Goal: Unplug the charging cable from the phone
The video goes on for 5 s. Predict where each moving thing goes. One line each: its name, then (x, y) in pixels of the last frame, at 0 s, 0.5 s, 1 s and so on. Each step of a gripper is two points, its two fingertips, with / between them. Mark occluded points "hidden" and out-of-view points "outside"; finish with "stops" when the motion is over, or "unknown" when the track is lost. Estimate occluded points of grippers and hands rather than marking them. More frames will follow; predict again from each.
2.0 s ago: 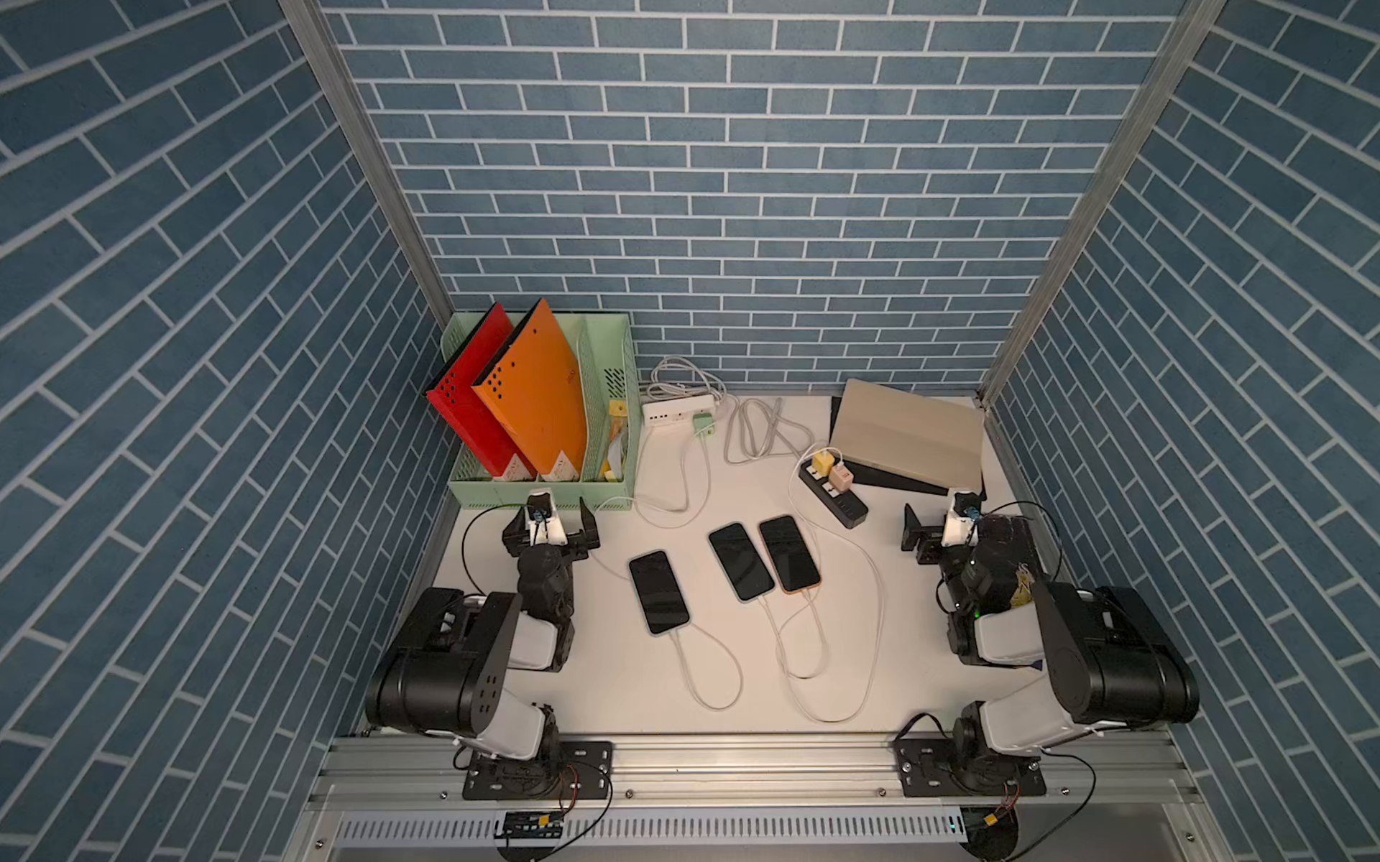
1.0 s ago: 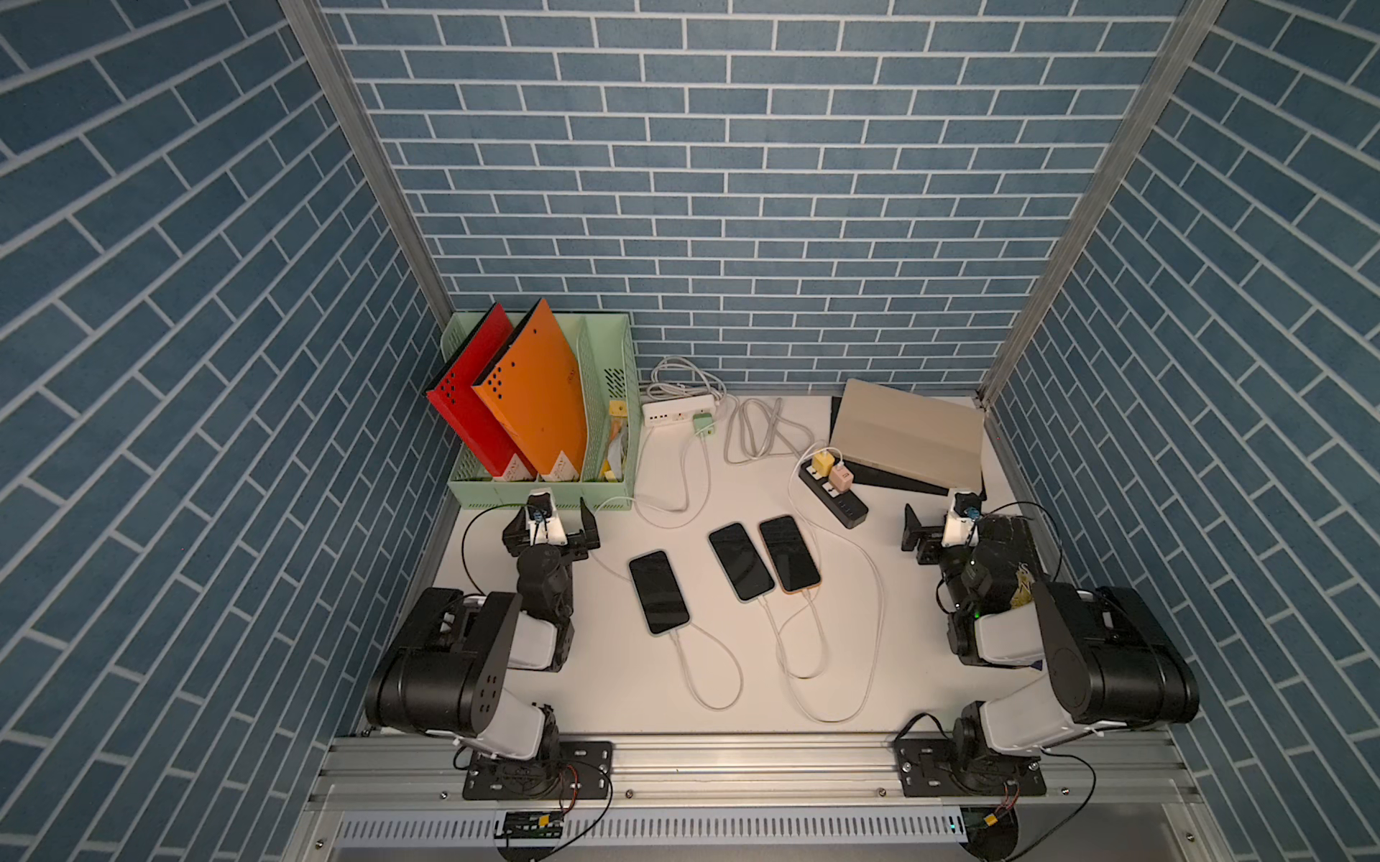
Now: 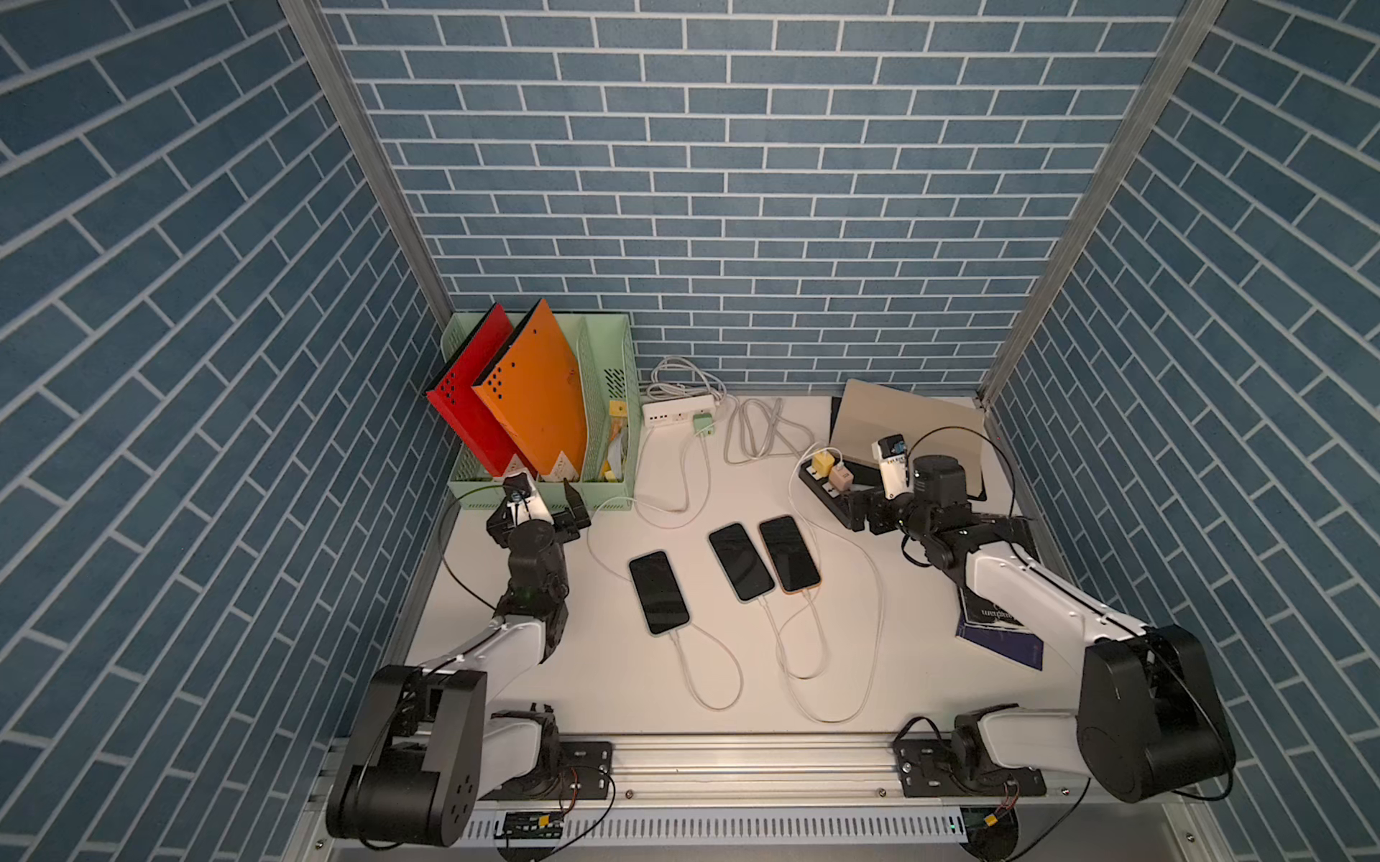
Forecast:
phone in pink case: (789, 554) (789, 554) (789, 554) (789, 554) (789, 554) (787, 545) (782, 529) (772, 520) (762, 509) (756, 503) (747, 508)
robot's left gripper: (510, 499)/(566, 482) (535, 493)/(588, 477) (551, 501)/(601, 486) (553, 502)/(603, 488) (553, 505)/(603, 491) (558, 492)/(607, 477) (611, 479)/(650, 470) (657, 479)/(677, 470) (703, 480)/(700, 475) (729, 495)/(721, 484) (730, 498)/(724, 485)
robot's right gripper: (844, 496)/(891, 484) (808, 531)/(856, 523) (766, 546)/(811, 532) (769, 557)/(811, 543) (768, 559)/(806, 548) (769, 558)/(805, 547) (766, 515)/(797, 512) (758, 519)/(773, 524) (762, 499)/(763, 508) (753, 499)/(750, 508) (744, 505)/(741, 514)

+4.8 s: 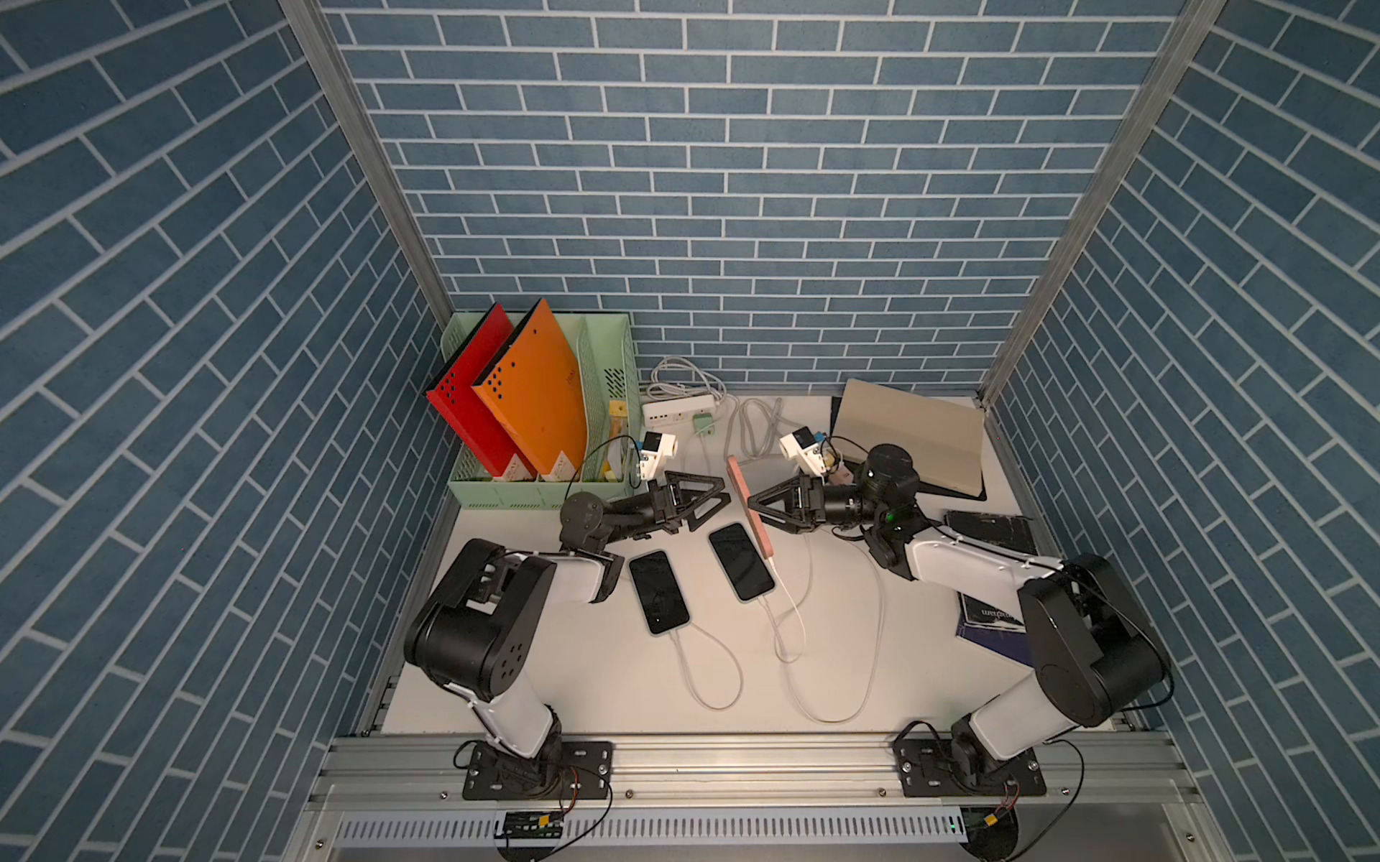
phone in pink case: (750, 506) (743, 510) (735, 513) (733, 514) (731, 514) (729, 515) (726, 511) (723, 508) stops
robot's right gripper: (748, 502)/(746, 511) (735, 505)/(736, 514) (730, 507)/(735, 516) (726, 512)/(731, 521) (725, 509)/(730, 518) (725, 511)/(731, 519) (740, 531)/(745, 527) (751, 568)/(755, 565) (750, 573)/(754, 571) stops

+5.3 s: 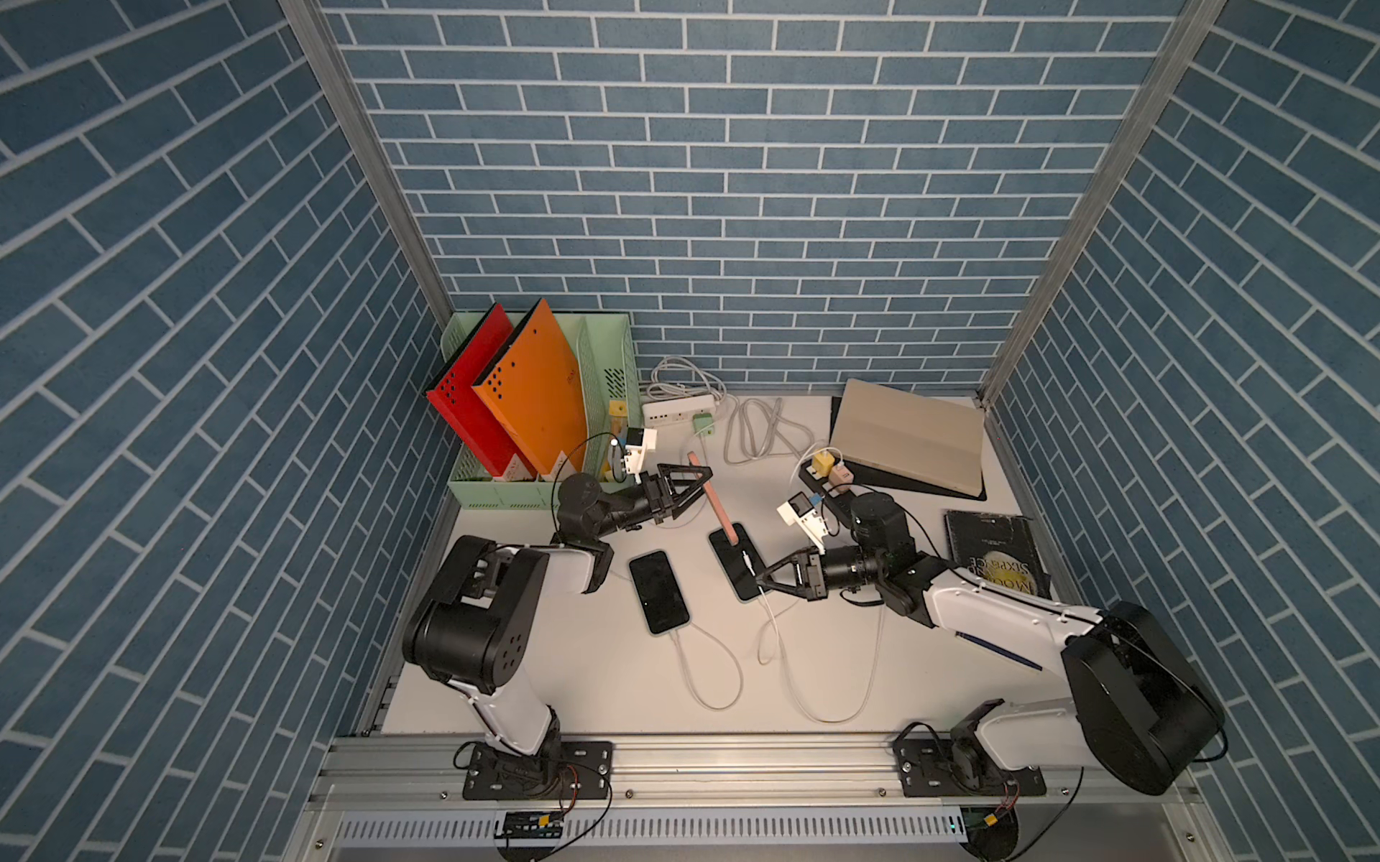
phone in pink case: (714, 500) (712, 498) (712, 498) (714, 500) (719, 503) (724, 506) (724, 506) (724, 507) (723, 508) (727, 511) (750, 523)
robot's left gripper: (708, 483)/(710, 472) (707, 482)/(709, 471) (707, 483)/(709, 472) (707, 483)/(709, 472) (709, 482)/(710, 473) (721, 489)/(722, 481) (721, 489)/(722, 481) (721, 489)/(722, 481) (721, 487)/(722, 480) (703, 487)/(704, 476) (664, 482)/(692, 472)
robot's right gripper: (756, 581)/(756, 581) (773, 573)/(774, 573) (787, 565)/(795, 565) (755, 548)/(777, 546) (742, 524)/(751, 518) (727, 522)/(734, 516) (722, 523)/(728, 519) (718, 523)/(723, 518) (717, 522)/(723, 521) (716, 526)/(724, 524) (730, 533)/(755, 531)

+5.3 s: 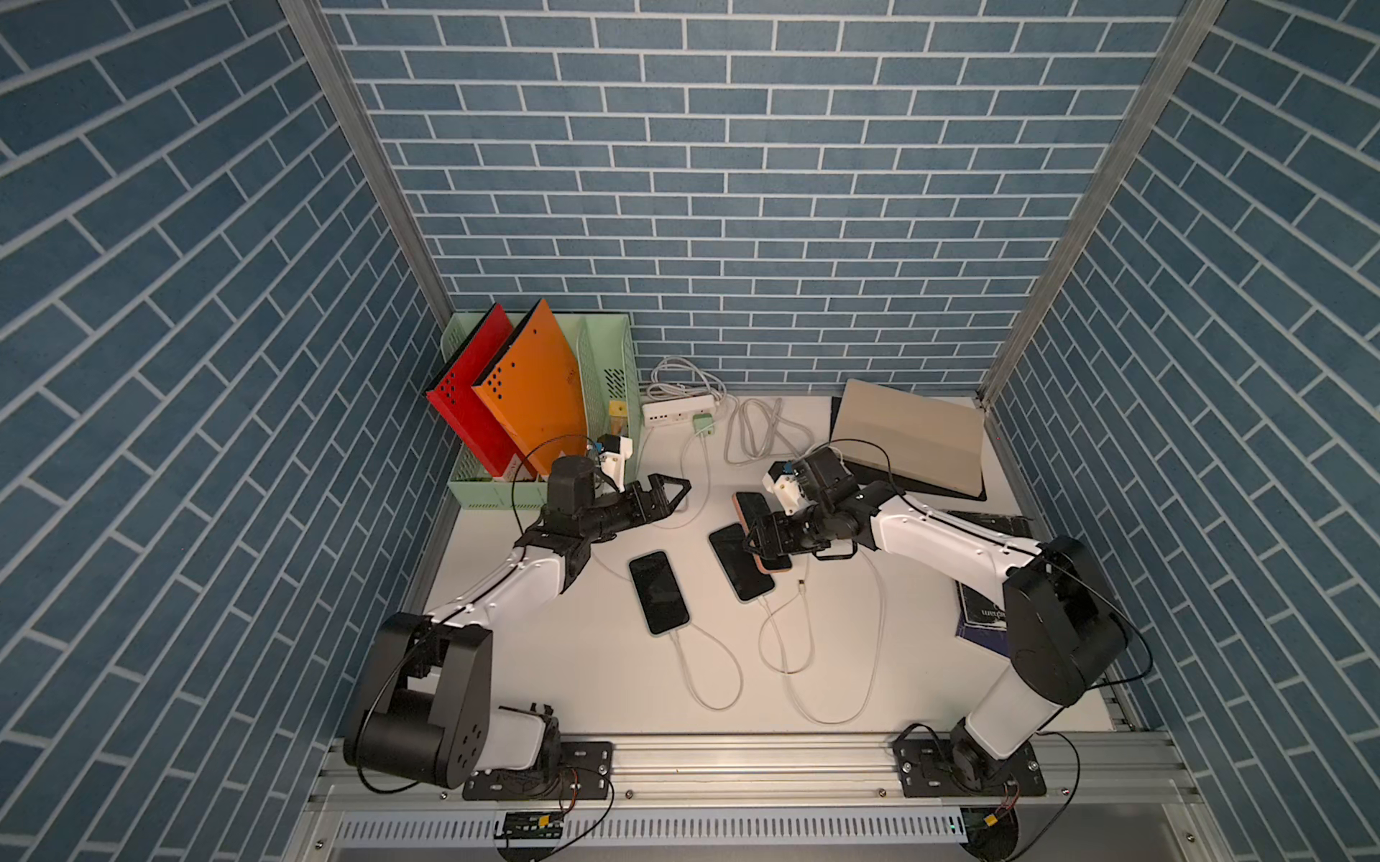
phone in pink case: (763, 530) (790, 552) (804, 560) stops
phone in pale blue case: (742, 560) (742, 560) (742, 560) (742, 560) (742, 560) (742, 560) (742, 558) (742, 549) (742, 540) (740, 530) (730, 519)
robot's left gripper: (658, 495)/(689, 484) (656, 498)/(688, 486) (655, 496)/(688, 485) (646, 495)/(682, 484) (629, 487)/(667, 474) (626, 492)/(664, 478) (624, 492)/(662, 477) (623, 492)/(662, 478) (626, 488)/(662, 475) (640, 480)/(671, 469) (662, 478)/(680, 471)
robot's right gripper: (745, 546)/(777, 542) (776, 570)/(813, 561) (788, 576)/(826, 565) (763, 561)/(811, 545) (727, 563)/(773, 542) (715, 571)/(760, 549) (718, 574)/(758, 554) (721, 573)/(756, 555) (724, 549)/(760, 536) (725, 536)/(750, 534) (723, 517)/(726, 518)

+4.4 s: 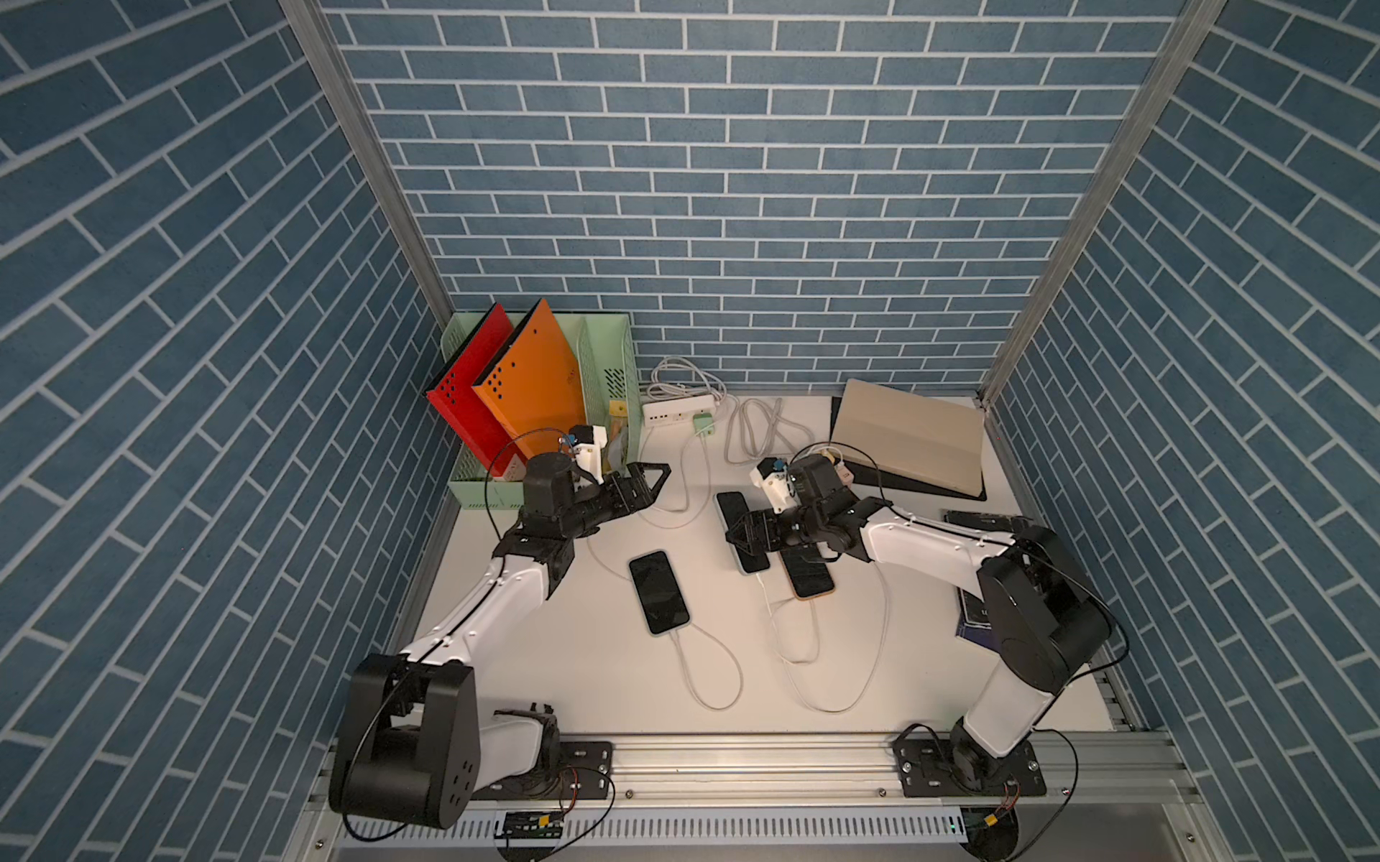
phone in pale blue case: (742, 532) (732, 522) (722, 511) (716, 518) (714, 522) (714, 522) (714, 522) (710, 515) stops
robot's left gripper: (636, 480)/(668, 468) (658, 476)/(679, 469) (684, 484)/(697, 481) (699, 492)/(711, 491) (704, 496)/(714, 495) (704, 497)/(714, 495) (705, 499)/(716, 499) (698, 489)/(711, 488) stops
robot's right gripper: (726, 537)/(755, 532) (720, 521)/(728, 523) (725, 511)/(720, 513) (718, 520)/(712, 522) (716, 523)/(710, 525) (715, 524)/(710, 526) (724, 537)/(720, 537) (734, 565)/(730, 560) (734, 580)/(734, 578) (735, 585)/(735, 585) (738, 596)/(738, 595)

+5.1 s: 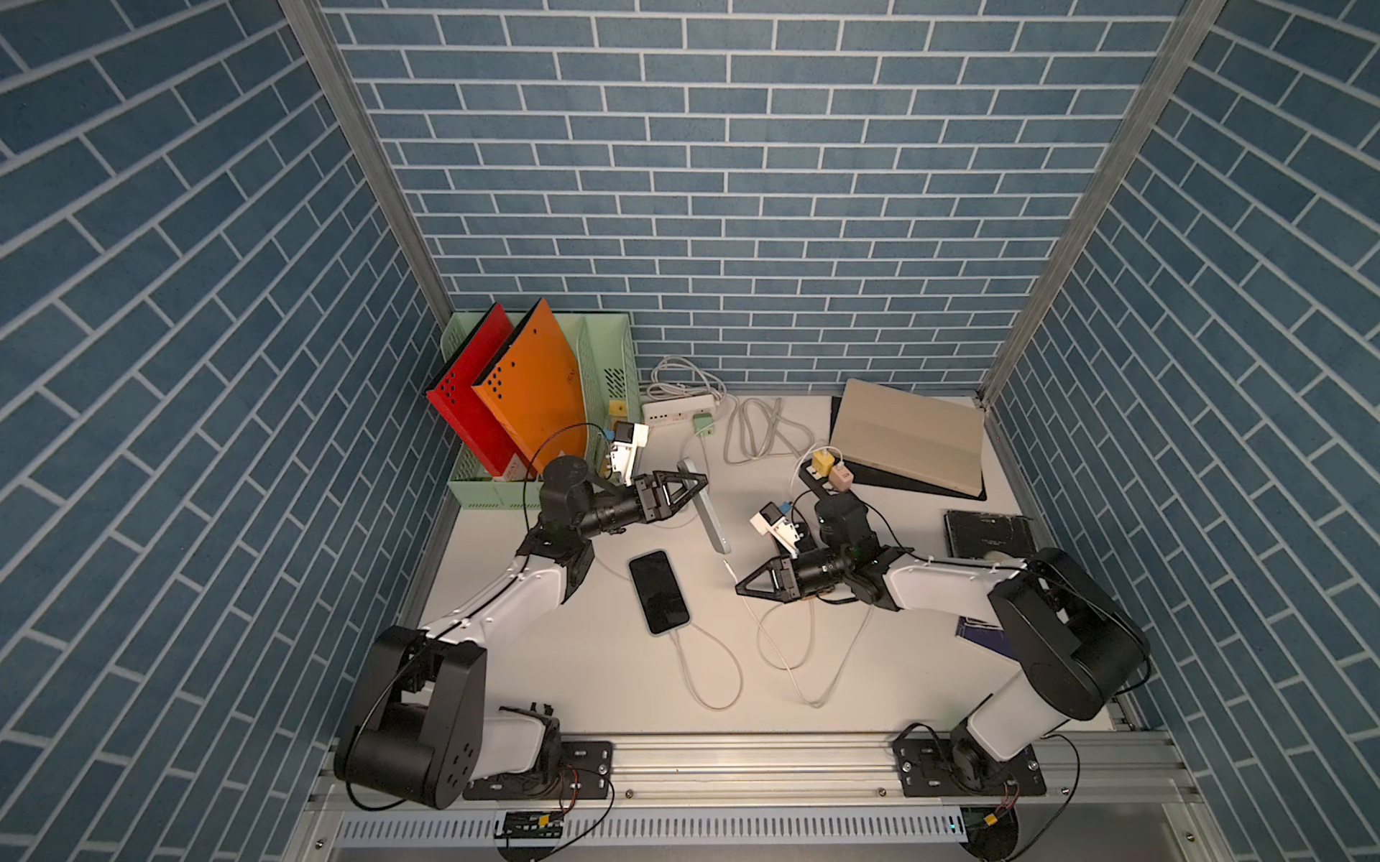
phone in pale blue case: (703, 506) (704, 506) (705, 506) (706, 506) (711, 508) (717, 512) (718, 513) (718, 513) (718, 515) (724, 519) (735, 541)
robot's left gripper: (691, 482)/(705, 479) (691, 481)/(705, 479) (691, 481)/(705, 479) (691, 482)/(705, 480) (698, 479)/(707, 479) (707, 485)/(717, 484) (709, 486)/(718, 485) (706, 486)/(719, 486) (676, 477)/(698, 475) (626, 478)/(660, 464) (609, 490)/(647, 470)
robot's right gripper: (737, 590)/(738, 590) (756, 579)/(757, 579) (751, 576)/(768, 573) (737, 543)/(754, 541) (734, 530)/(737, 526) (722, 537)/(722, 531) (718, 538)/(718, 533) (717, 538)/(717, 534) (716, 540)/(719, 538) (709, 537)/(734, 533) (723, 564)/(759, 553)

